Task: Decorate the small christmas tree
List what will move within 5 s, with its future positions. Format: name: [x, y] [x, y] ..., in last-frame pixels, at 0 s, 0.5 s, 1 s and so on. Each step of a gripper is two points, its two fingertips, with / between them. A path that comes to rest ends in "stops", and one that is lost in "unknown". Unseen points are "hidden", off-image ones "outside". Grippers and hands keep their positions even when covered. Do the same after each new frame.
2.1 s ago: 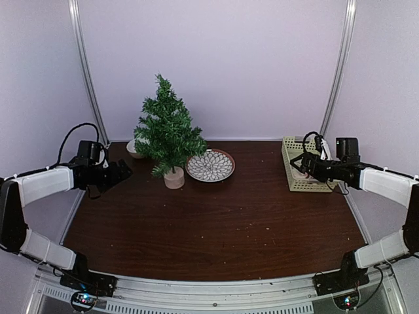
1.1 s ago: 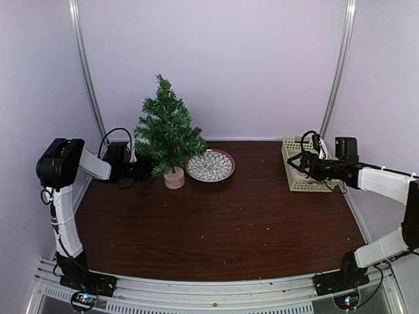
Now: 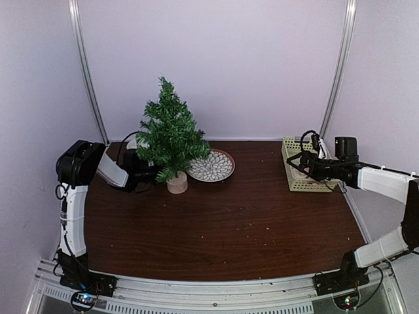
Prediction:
small green Christmas tree: [172, 139] [192, 149] [219, 158] stops
string lights with clear battery box: hidden hidden hidden [306, 162] [306, 162] [306, 162] [306, 162] [306, 162] [306, 162] [310, 144] [315, 121]
robot's left gripper: [177, 173]/[179, 170] [194, 186]/[196, 185] [214, 195]/[218, 193] [191, 192]/[200, 185] [157, 177]/[171, 171] [140, 167]/[157, 163] [139, 176]/[156, 172] [138, 177]/[156, 174] [137, 178]/[155, 175] [136, 166]/[154, 164] [137, 146]/[155, 150]
robot's right gripper: [287, 161]/[299, 168] [288, 163]/[299, 170] [289, 162]/[300, 169] [299, 146]/[315, 153] [313, 140]/[328, 145] [309, 158]/[320, 162] [306, 155]/[316, 158] [306, 156]/[313, 159] [309, 159]/[310, 159] [323, 106]/[323, 106] [334, 61]/[334, 62]

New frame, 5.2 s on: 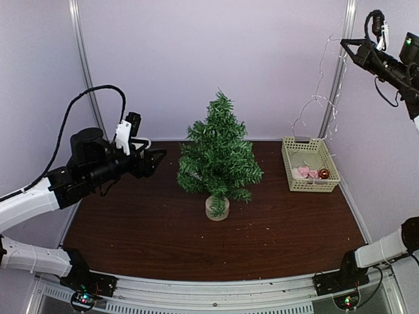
string lights with clear battery box: [318, 110] [333, 104] [344, 100] [346, 97] [345, 96] [333, 106] [310, 132] [293, 158] [277, 160] [252, 159] [258, 205]
robot's left gripper: [149, 143]/[166, 152] [202, 139]/[218, 168] [286, 142]/[306, 179] [313, 143]/[336, 173] [322, 150]/[334, 165] [328, 151]/[328, 151] [336, 85]/[336, 85] [337, 101]/[337, 101] [280, 99]/[280, 99] [264, 111]/[264, 111] [270, 183]/[275, 195]
robot's right gripper: [341, 43]/[341, 43] [358, 21]/[358, 21] [376, 11]/[376, 11] [376, 11]/[376, 11] [364, 16]/[363, 16] [358, 22]/[358, 22] [352, 44]/[352, 44] [342, 58]/[342, 58] [335, 57]/[335, 57] [322, 63]/[322, 63] [330, 88]/[330, 88]

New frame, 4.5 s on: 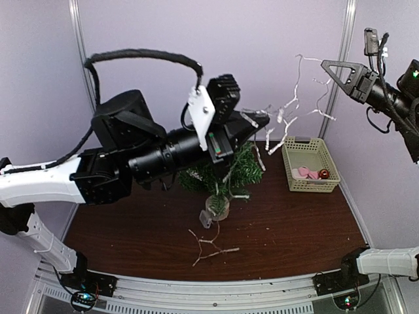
string lights with clear battery box: [252, 164] [259, 208] [262, 221] [264, 224] [265, 225] [265, 226] [265, 226] [264, 227] stops
robot's left gripper: [267, 119]/[267, 119] [269, 183]/[274, 198] [206, 208]/[214, 232] [209, 246]/[210, 264] [234, 254]/[232, 265] [229, 256]/[227, 265] [231, 253]/[228, 263] [235, 253]/[232, 263] [225, 259]/[225, 259] [219, 250]/[219, 250] [223, 258]/[222, 270]
robot's right gripper: [322, 64]/[322, 64] [331, 89]/[331, 89] [328, 121]/[328, 121] [311, 158]/[312, 158] [307, 171]/[308, 171] [302, 174]/[303, 174] [301, 177]/[302, 177] [298, 180]/[299, 180] [295, 181]/[300, 181] [287, 182]/[297, 180] [285, 182]/[295, 179]

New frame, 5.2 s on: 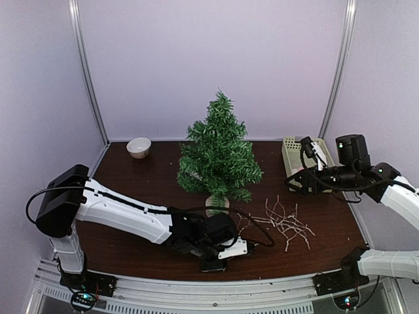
string lights with clear battery box: [263, 230] [263, 230] [263, 230] [261, 230] [251, 226] [246, 220] [244, 214] [247, 203] [242, 187] [242, 192] [242, 203]
robot's left gripper: [225, 255]/[226, 266] [228, 257]/[229, 265] [226, 263]/[226, 263] [226, 240]/[226, 240] [224, 192]/[224, 192] [223, 162]/[223, 162] [221, 151]/[221, 151] [204, 120]/[204, 120] [174, 73]/[174, 73] [174, 83]/[174, 83] [185, 118]/[185, 118]
robot's right gripper: [285, 183]/[295, 179] [284, 182]/[294, 178] [285, 182]/[295, 178] [283, 180]/[295, 172] [269, 195]/[273, 176] [253, 221]/[256, 196] [241, 228]/[243, 213] [257, 187]/[257, 187] [260, 113]/[260, 113] [263, 106]/[264, 106] [263, 125]/[263, 125]

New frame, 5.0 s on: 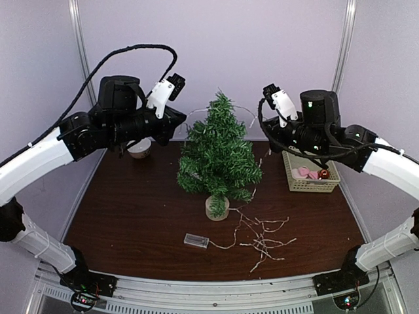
robot's left gripper: [185, 118]/[185, 118] [189, 134]/[189, 134] [185, 140]/[193, 148] [172, 150]/[185, 168] [191, 203]/[197, 229] [201, 207]/[209, 232] [202, 203]/[212, 228] [199, 205]/[209, 228] [219, 221]/[225, 243] [243, 220]/[254, 244] [252, 223]/[258, 233]
robot's right gripper: [263, 125]/[263, 125] [260, 143]/[260, 143] [256, 157]/[257, 156] [251, 169]/[257, 163] [271, 172]/[287, 159] [268, 207]/[285, 203] [252, 211]/[264, 209] [246, 218]/[247, 218] [258, 194]/[258, 194] [256, 193]/[256, 193] [250, 194]/[250, 193]

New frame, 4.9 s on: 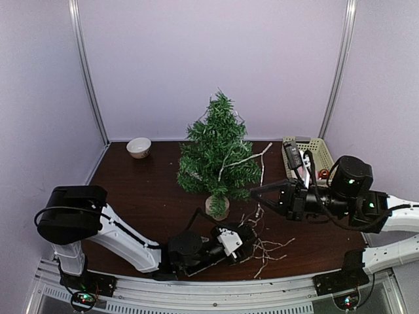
string lights with clear battery box: [244, 203] [242, 203] [222, 209] [185, 202] [178, 195] [187, 199] [186, 195] [186, 196] [186, 202] [186, 206] [186, 206]
robot's left gripper: [251, 223]/[259, 236] [246, 233]/[246, 233] [177, 196]/[177, 196] [127, 132]/[127, 132] [126, 104]/[126, 104] [151, 116]/[151, 116] [160, 93]/[160, 93] [176, 114]/[176, 114] [164, 136]/[178, 138] [129, 182]/[144, 180] [149, 209]/[161, 208]
robot's right gripper: [251, 194]/[251, 194] [247, 191]/[247, 190] [236, 183]/[238, 178] [226, 173]/[231, 164] [242, 155]/[251, 144] [248, 138]/[262, 128] [253, 135]/[266, 126] [254, 137]/[268, 127] [255, 140]/[269, 131] [256, 143]/[270, 133] [253, 151]/[265, 141]

